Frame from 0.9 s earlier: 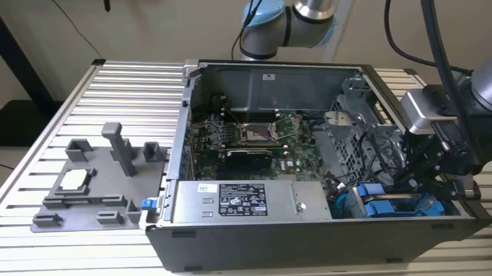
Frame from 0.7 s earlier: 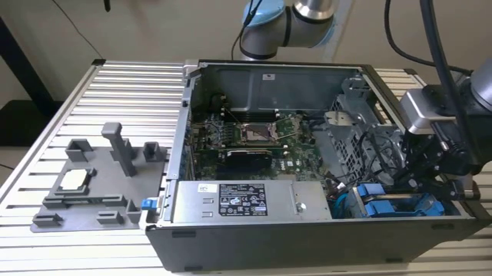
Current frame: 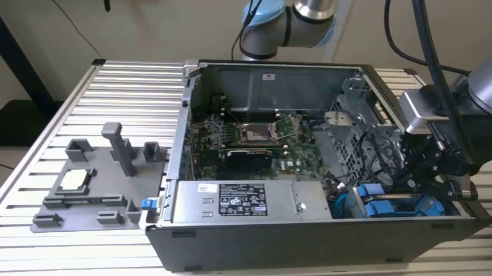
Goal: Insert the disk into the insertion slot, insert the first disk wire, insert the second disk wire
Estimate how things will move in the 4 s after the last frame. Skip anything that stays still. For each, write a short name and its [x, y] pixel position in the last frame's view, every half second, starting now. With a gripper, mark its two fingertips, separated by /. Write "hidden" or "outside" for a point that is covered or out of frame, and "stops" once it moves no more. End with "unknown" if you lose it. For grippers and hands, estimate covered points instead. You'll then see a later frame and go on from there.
gripper: [401, 182]/[402, 186] [400, 182]/[402, 186] [399, 180]/[403, 189] [399, 180]/[403, 189] [400, 179]/[404, 187] [401, 178]/[405, 187] [403, 175]/[407, 184] [407, 171]/[411, 180] [409, 168]/[414, 177]

